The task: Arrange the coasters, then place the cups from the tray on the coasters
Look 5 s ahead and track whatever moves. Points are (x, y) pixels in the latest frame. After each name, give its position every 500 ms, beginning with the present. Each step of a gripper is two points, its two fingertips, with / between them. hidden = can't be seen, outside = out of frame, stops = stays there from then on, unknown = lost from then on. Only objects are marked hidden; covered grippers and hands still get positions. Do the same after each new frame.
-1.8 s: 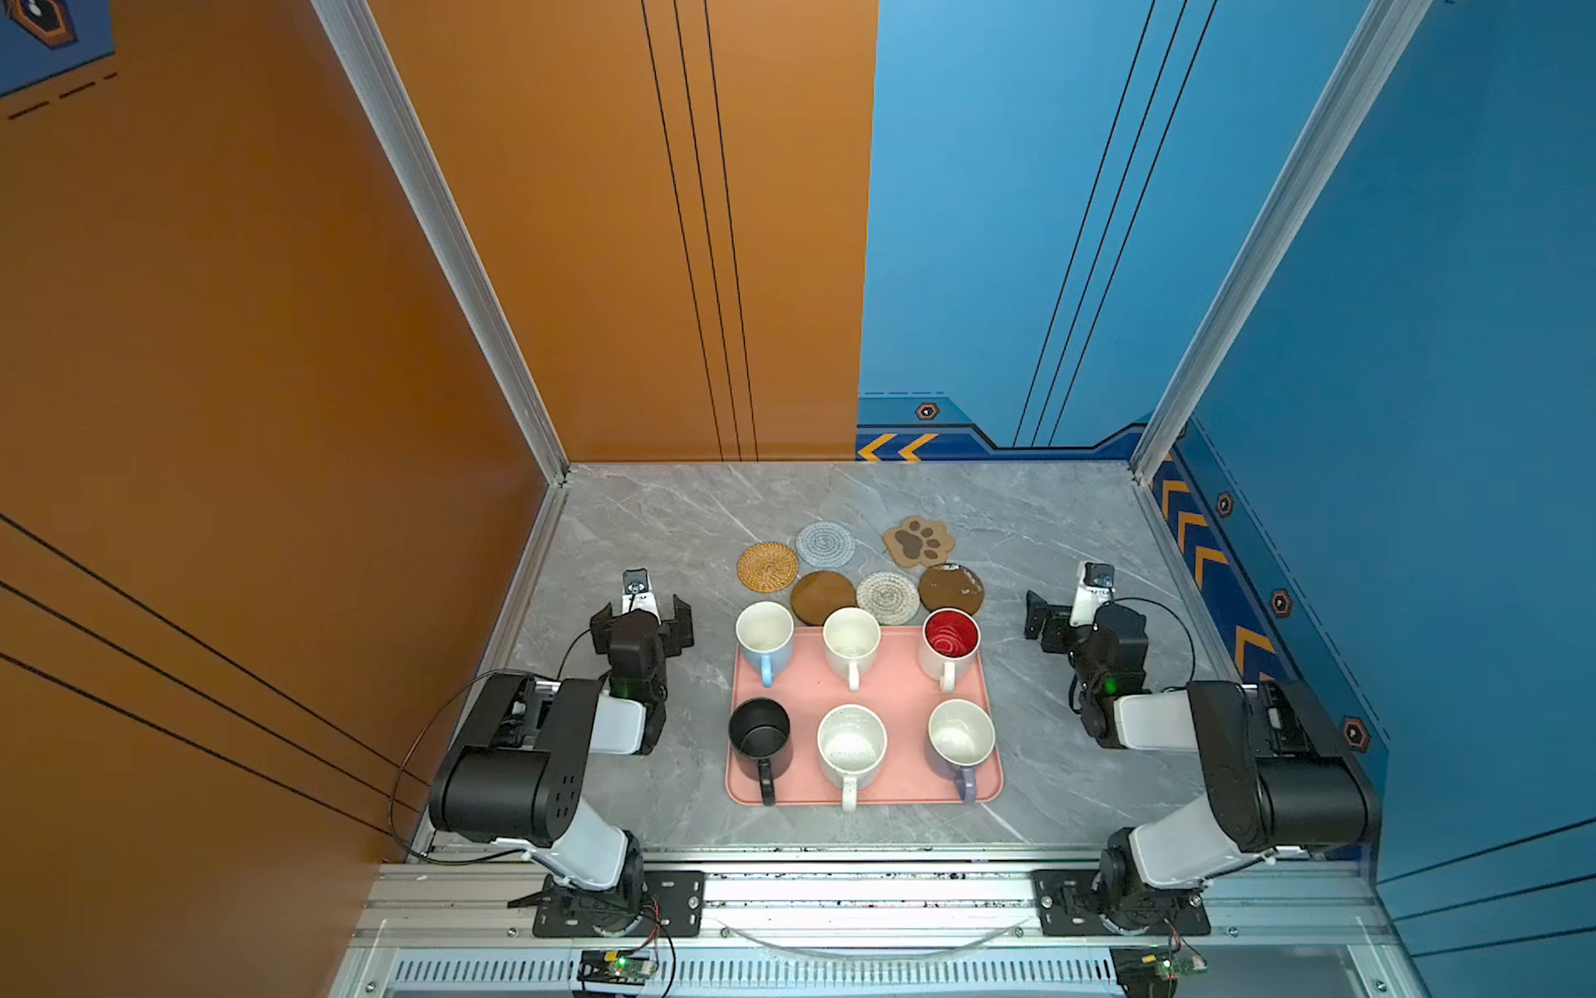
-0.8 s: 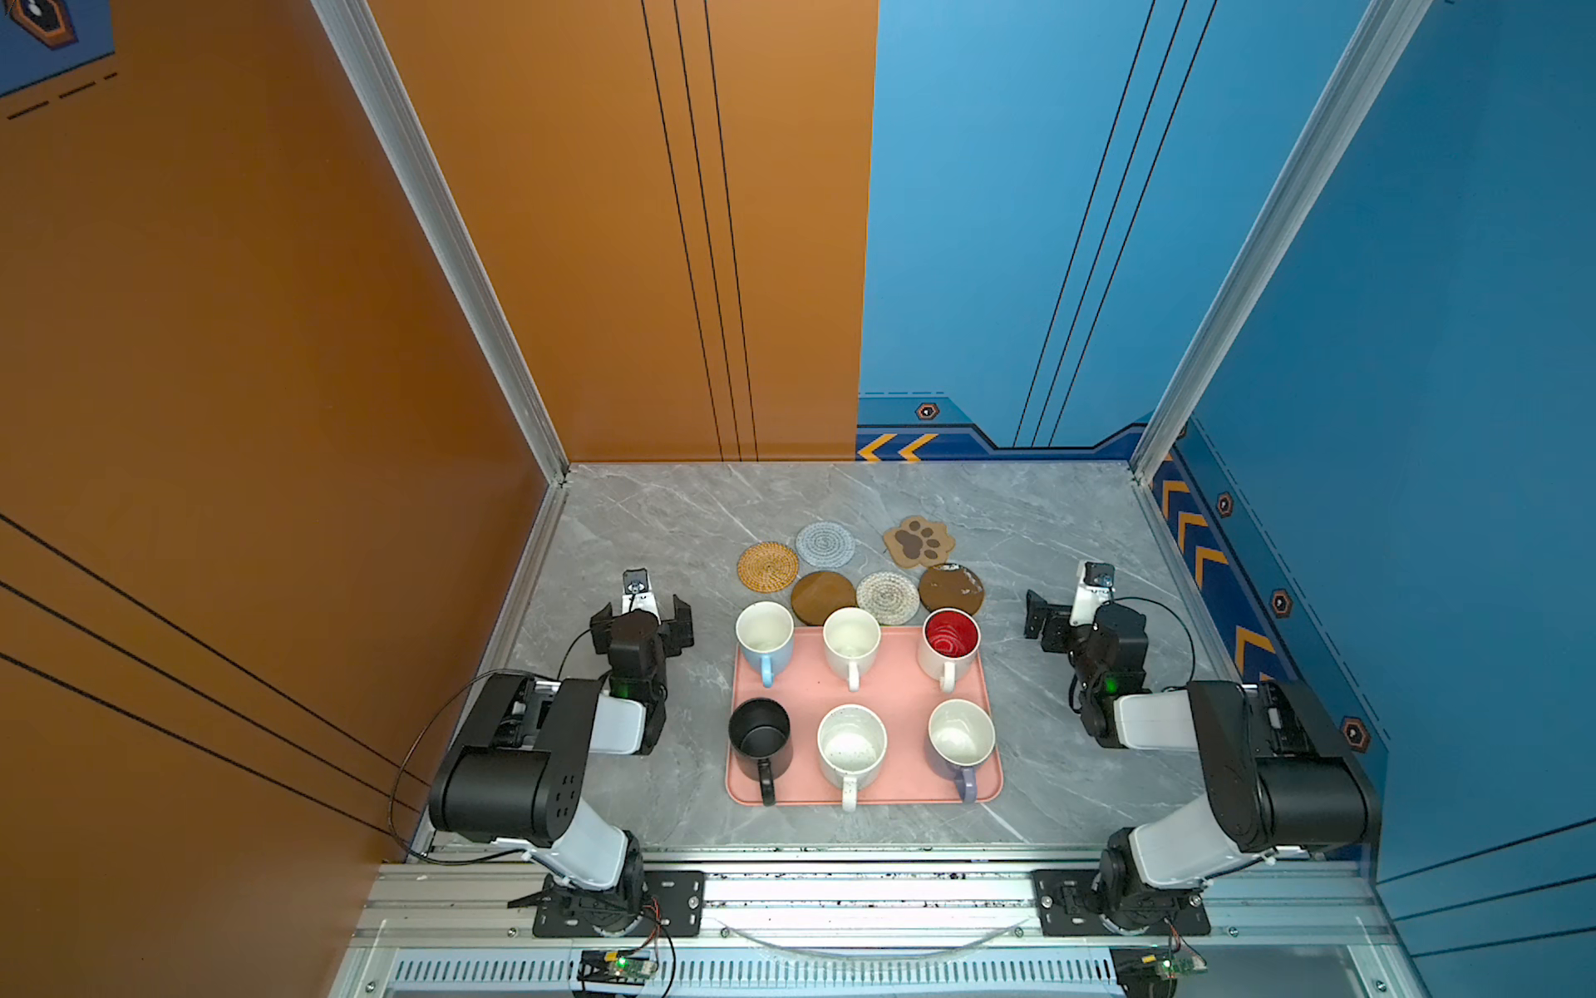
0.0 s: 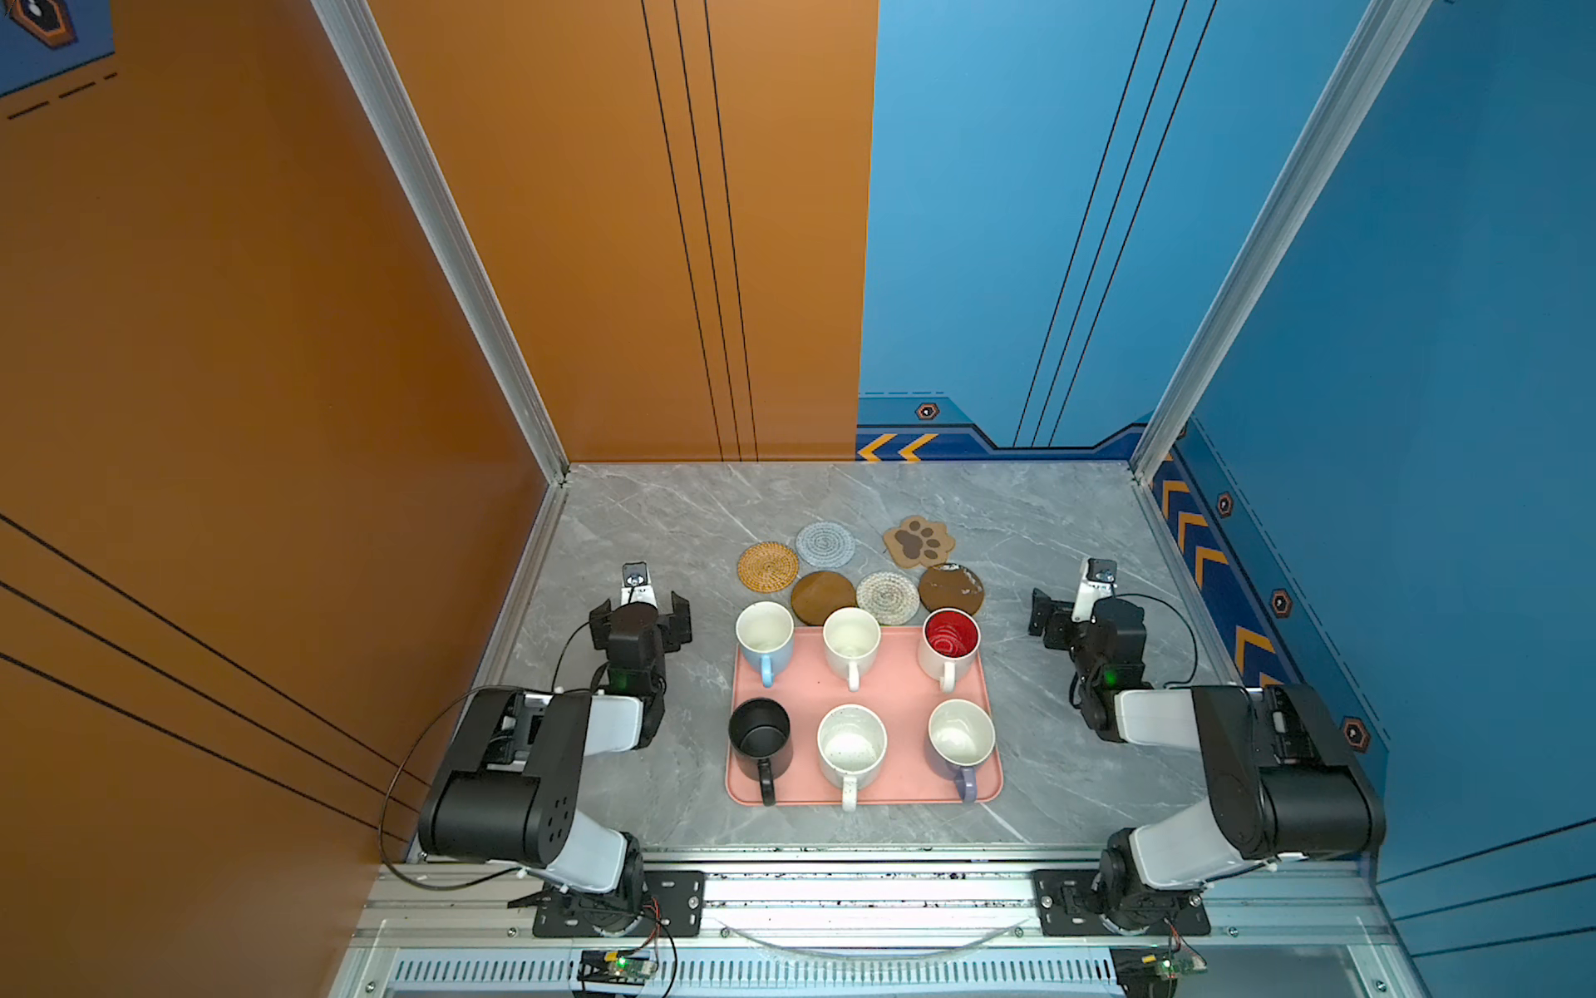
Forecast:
glossy dark brown coaster: (950, 589) (950, 589) (950, 589) (950, 589) (950, 589) (950, 589) (951, 589) (959, 592) (977, 594) (995, 592) (1008, 588)
robot's left gripper: (613, 602)/(672, 596) (628, 539)/(690, 535) (684, 561)/(735, 559) (706, 573)/(756, 569) (721, 582)/(771, 577) (728, 587)/(777, 581) (734, 582)/(782, 576) (735, 582)/(783, 577) (742, 582)/(790, 578) (754, 582)/(802, 580) (755, 583)/(804, 580)
robot's right gripper: (1038, 593)/(1097, 599) (1051, 558)/(1101, 566) (1016, 551)/(1041, 555) (949, 574)/(953, 575) (920, 586)/(921, 586) (916, 590)/(917, 590) (917, 595)/(917, 595) (924, 596)/(925, 596) (942, 600)/(943, 601) (962, 602)/(963, 602) (978, 604)/(978, 605)

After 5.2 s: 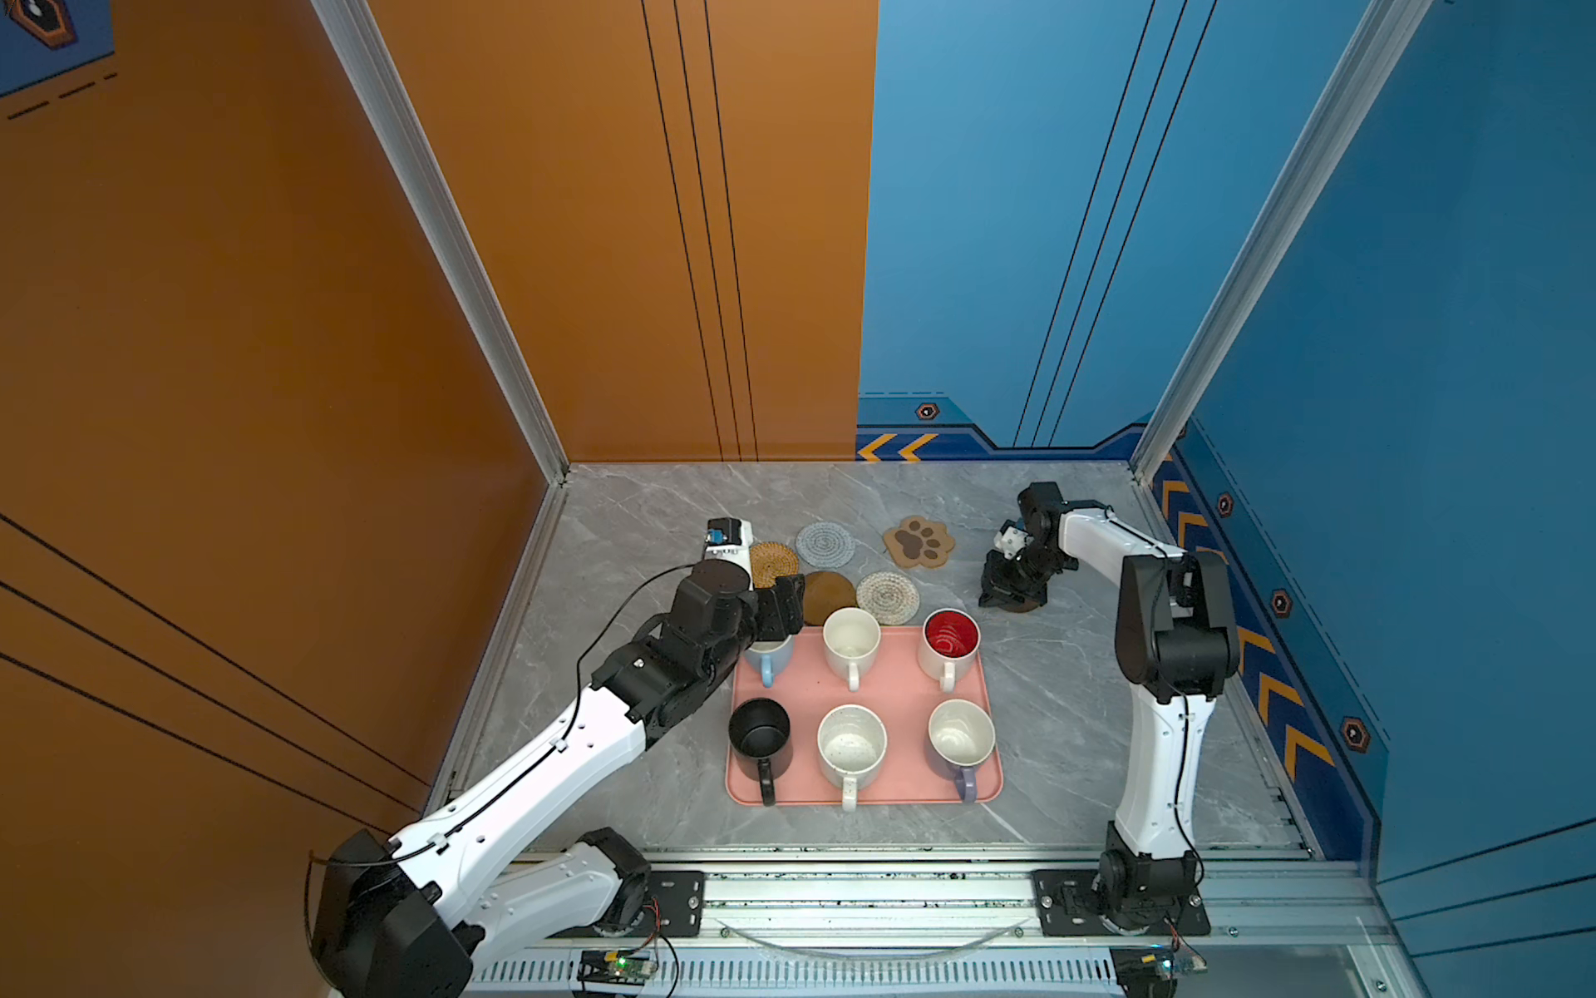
robot's right gripper: (983, 603)/(984, 603) (984, 591)/(985, 592) (990, 566)/(990, 567) (997, 550)/(998, 550) (1000, 550)/(1001, 551) (1013, 559)/(1014, 559) (984, 533)/(985, 534) (916, 526)/(916, 526) (915, 534)/(916, 534) (931, 545)/(932, 545) (922, 524)/(922, 524)

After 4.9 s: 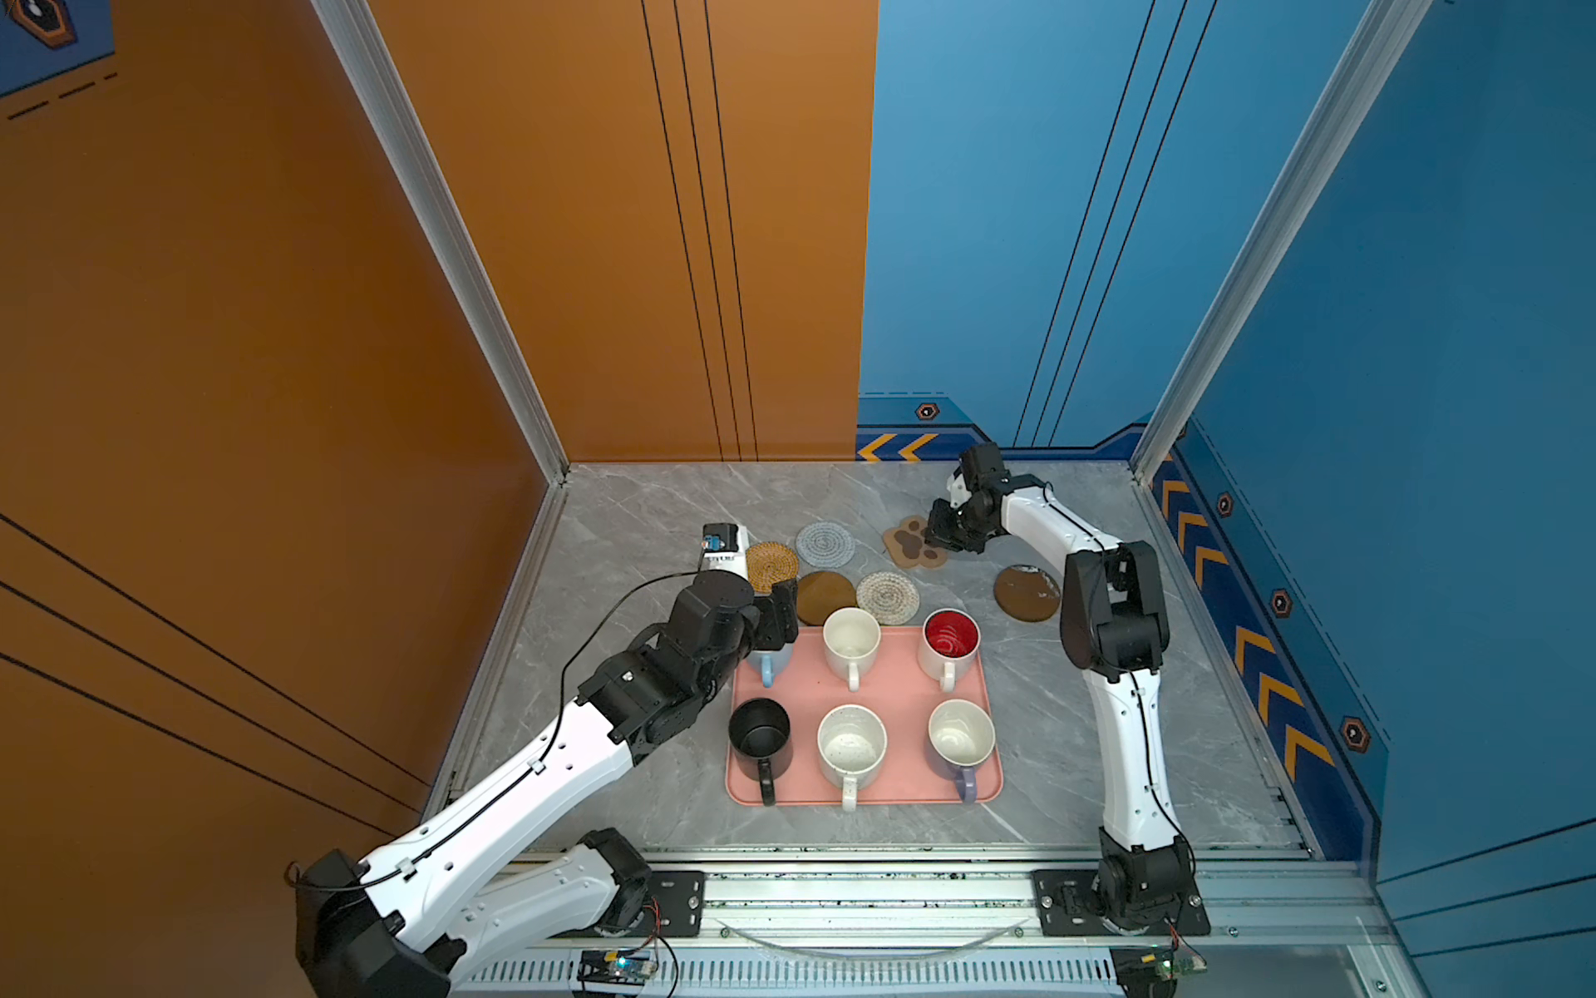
paw print coaster: (918, 541) (918, 541) (918, 541) (924, 546) (936, 559) (947, 572) (955, 582) stops
robot's left gripper: (744, 586)/(796, 585) (733, 590)/(785, 588) (725, 596)/(776, 594) (724, 596)/(776, 595) (726, 598)/(778, 596) (726, 598)/(778, 596) (726, 598)/(778, 597) (731, 600)/(783, 599) (760, 562)/(808, 565) (789, 504)/(825, 510) (819, 536)/(831, 539)
robot's right gripper: (928, 539)/(929, 539) (896, 521)/(897, 522) (889, 515)/(889, 515) (902, 516)/(903, 517) (925, 529)/(926, 529) (949, 543)/(949, 544) (964, 557)/(965, 557) (974, 547)/(975, 547) (937, 532)/(938, 532) (926, 546)/(926, 546) (921, 559)/(922, 559)

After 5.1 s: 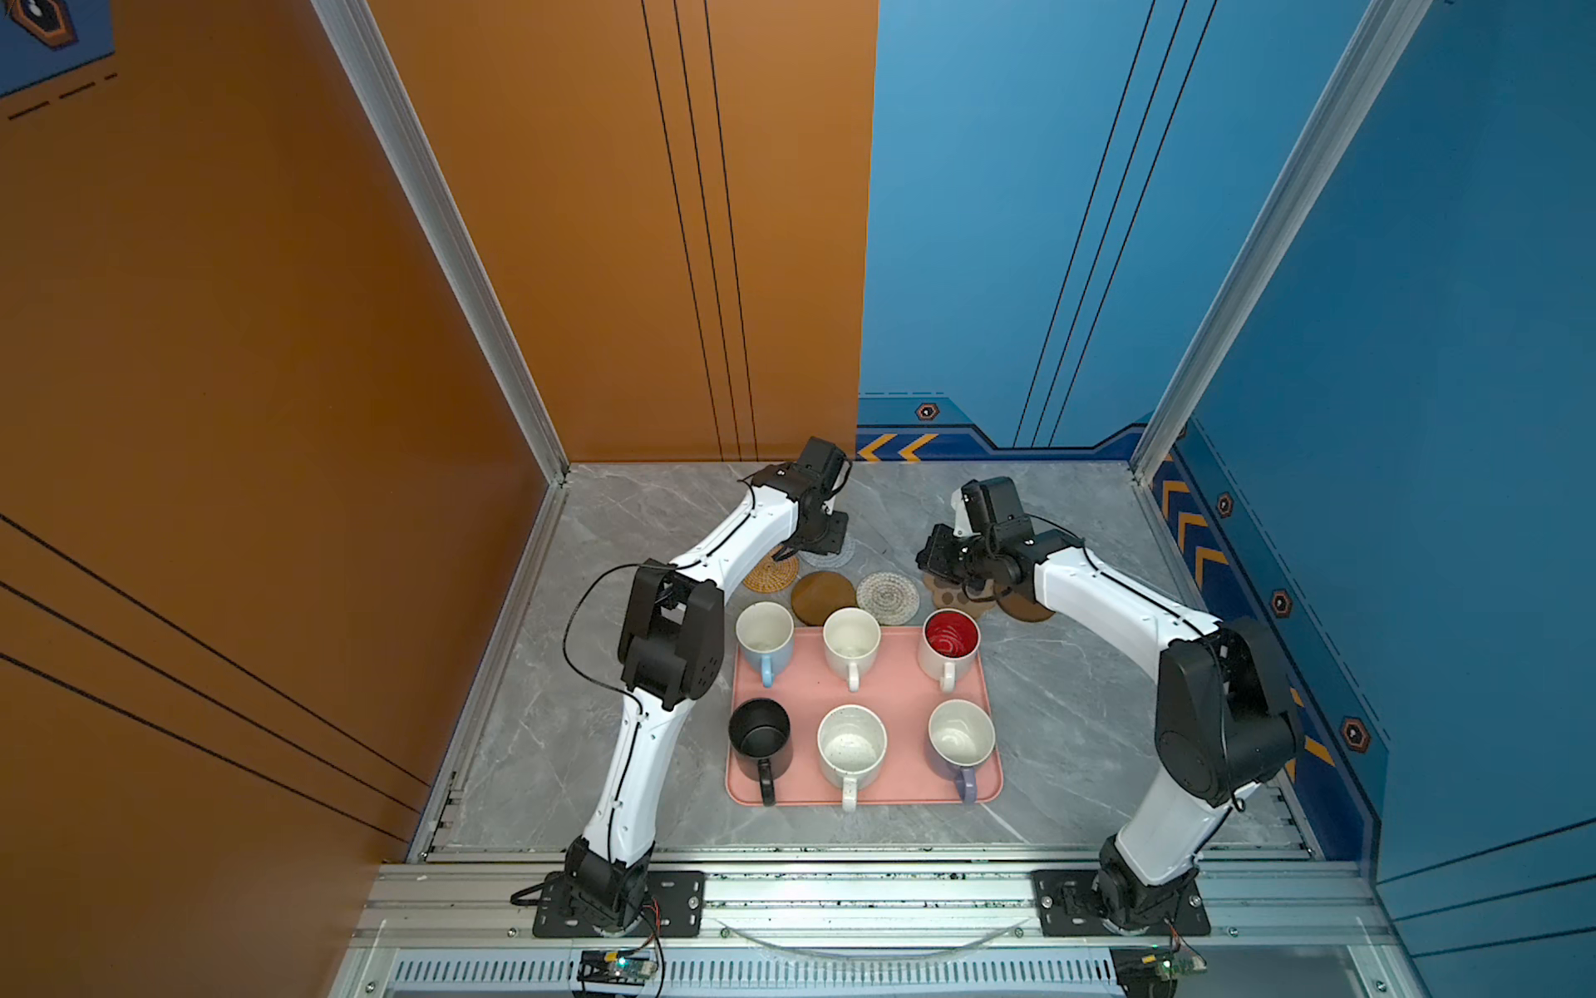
pale blue-grey coaster: (825, 544) (825, 544) (816, 545) (800, 549) (778, 554) (761, 565) (750, 577) (756, 587) stops
tan woven coaster: (768, 566) (768, 566) (767, 567) (753, 575) (731, 589) (714, 601) (700, 612) stops
robot's left gripper: (820, 541)/(826, 542) (828, 545)/(829, 545) (818, 547)/(818, 547) (798, 547)/(799, 547) (770, 556)/(770, 556) (747, 568)/(748, 568) (740, 580)/(741, 580) (751, 593)/(751, 593) (752, 597)/(753, 597) (753, 599)/(753, 599) (740, 568)/(741, 568)

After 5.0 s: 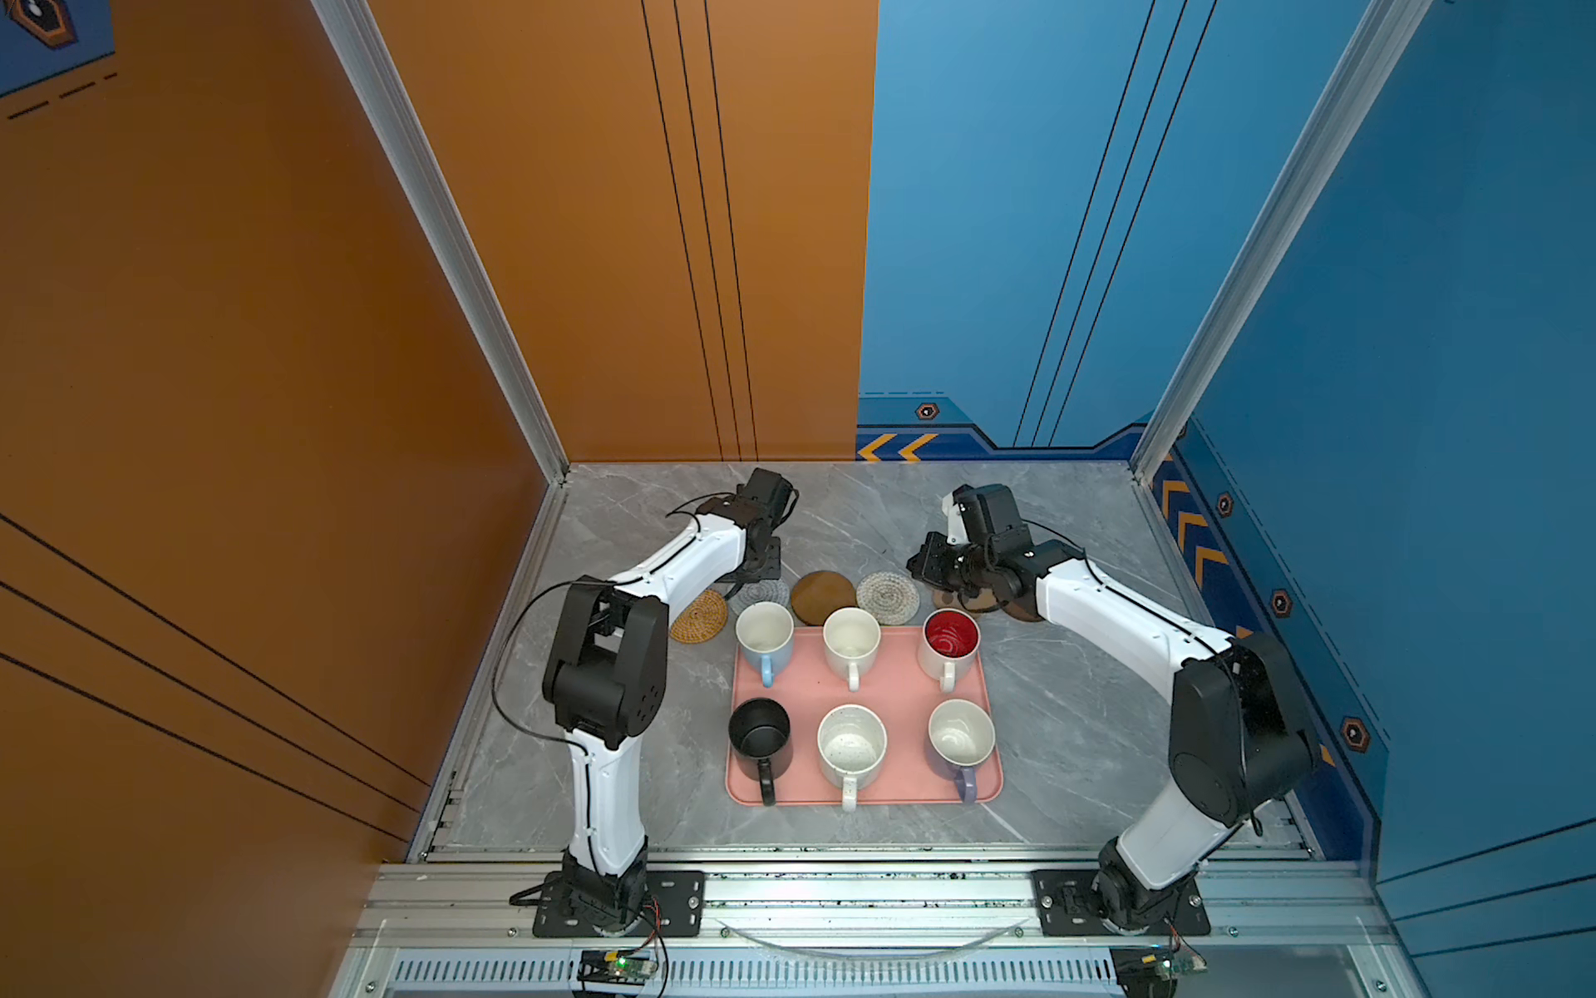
robot's left gripper: (743, 569)/(744, 569) (681, 607)/(682, 606) (684, 623)/(684, 623) (686, 621)/(687, 621) (684, 606)/(685, 606) (685, 603)/(686, 603) (689, 600)/(690, 600) (696, 558)/(697, 558) (719, 547)/(720, 547) (770, 575)/(796, 577) (810, 567)/(851, 580)
robot's right gripper: (911, 564)/(911, 565) (911, 565)/(911, 566) (911, 566)/(911, 566) (911, 566)/(911, 566) (910, 567)/(911, 567) (910, 567)/(911, 567) (910, 567)/(910, 567) (908, 558)/(909, 558) (895, 548)/(901, 550) (923, 557)/(952, 555) (955, 638)/(990, 629)

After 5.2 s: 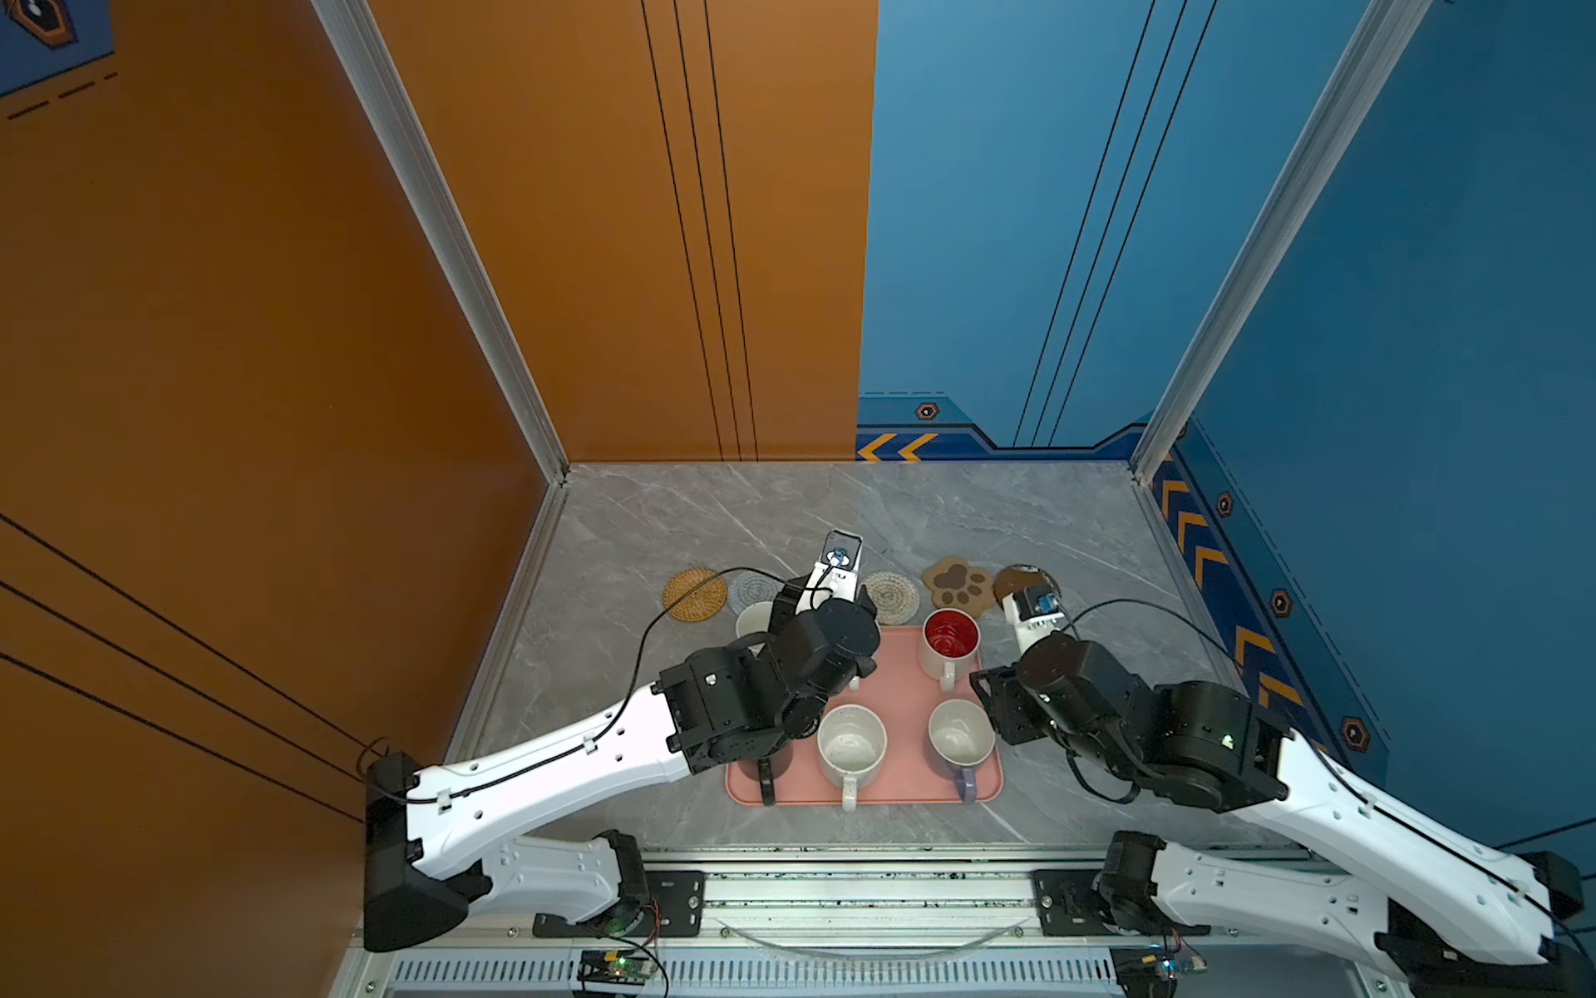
lavender mug with white inside: (960, 739) (960, 739) (960, 739) (960, 739) (960, 739) (960, 739) (962, 736) (964, 732) (972, 727) (994, 718) (1013, 711)
robot's right gripper: (974, 679)/(1011, 671) (976, 744)/(1018, 736) (976, 777)/(1014, 771) (957, 785)/(991, 779) (951, 787)/(979, 782) (954, 789)/(977, 785) (959, 783)/(979, 780) (969, 781)/(976, 780) (976, 780)/(984, 778) (994, 774)/(1002, 773) (1030, 750)/(1038, 751)

